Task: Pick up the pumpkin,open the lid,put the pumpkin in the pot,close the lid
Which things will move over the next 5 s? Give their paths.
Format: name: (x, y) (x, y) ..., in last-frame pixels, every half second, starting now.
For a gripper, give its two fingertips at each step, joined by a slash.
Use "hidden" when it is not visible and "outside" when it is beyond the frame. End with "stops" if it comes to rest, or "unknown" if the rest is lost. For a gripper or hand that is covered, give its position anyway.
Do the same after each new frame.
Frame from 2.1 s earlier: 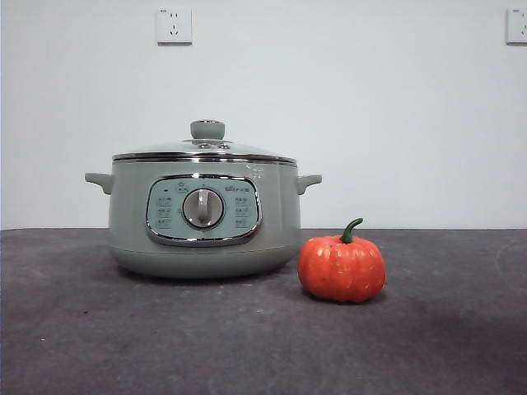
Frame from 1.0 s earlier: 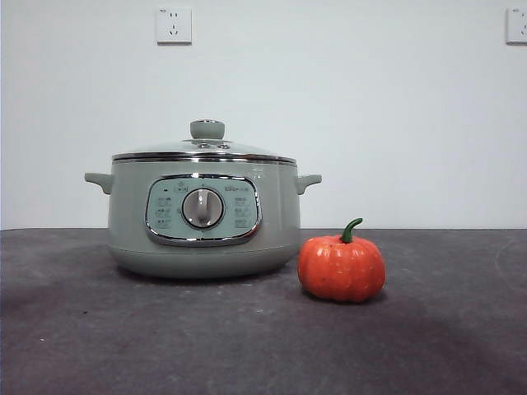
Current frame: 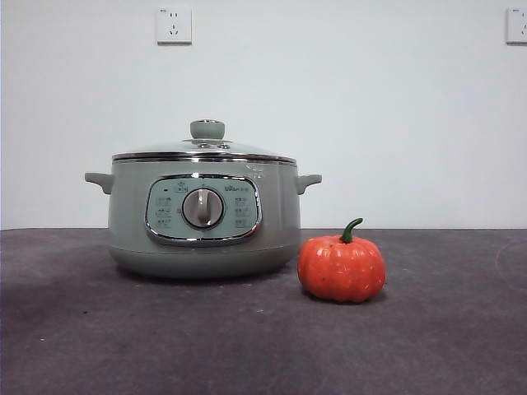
orange pumpkin: (342, 266) (342, 266) (342, 266) (342, 266) (342, 257) (357, 172) (404, 15) (425, 2) (425, 2) (422, 3) (387, 8)
glass pot lid with green knob: (205, 146) (205, 146) (205, 146) (205, 146) (205, 146) (205, 146) (205, 146) (205, 146) (205, 146) (203, 140) (185, 91)
left gripper: outside outside outside outside outside outside (134, 68)/(182, 38) (191, 128)/(236, 116) (193, 135)/(231, 130) (192, 128)/(223, 126) (171, 72)/(204, 66)
right gripper: outside outside (366, 68)/(424, 116) (305, 227)/(365, 232) (304, 256)/(372, 248) (322, 164)/(393, 166) (359, 0)/(439, 25) outside outside outside outside

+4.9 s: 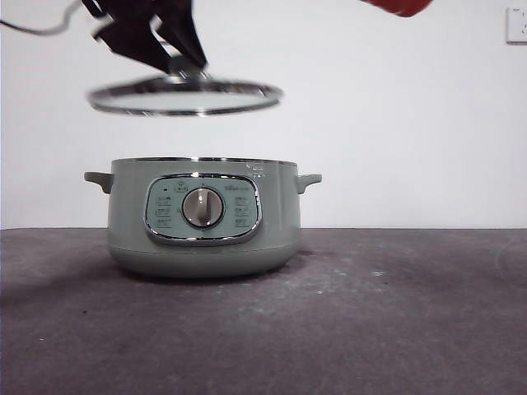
orange pumpkin: (399, 3) (303, 41) (231, 113) hidden hidden hidden hidden hidden hidden hidden hidden
glass pot lid with green knob: (185, 91) hidden hidden hidden hidden (97, 0) (137, 31) (188, 94) (202, 138) (204, 141) (207, 145)
left gripper: (171, 72)/(204, 66) outside outside outside outside outside (130, 16)/(170, 10) (173, 74)/(208, 69) (191, 121)/(222, 118) (193, 129)/(224, 126) (196, 134)/(227, 131)
right gripper: outside (254, 35)/(312, 58) (204, 105)/(260, 119) (181, 178)/(235, 185) (173, 198)/(235, 202) (244, 50)/(307, 62) outside outside outside outside outside

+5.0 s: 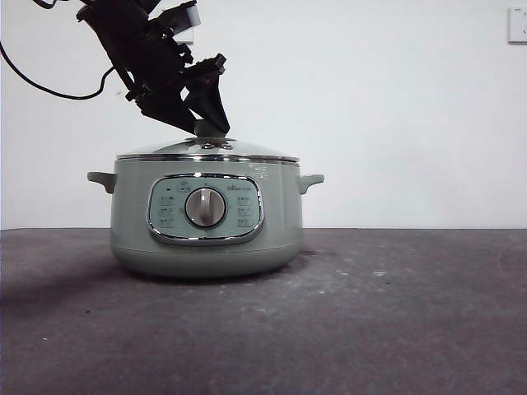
left gripper: (196, 134)/(227, 131) (194, 133)/(226, 131) (194, 134)/(229, 130) (191, 130)/(238, 120) (181, 102)/(229, 85) (152, 18)/(206, 12) outside outside outside outside outside

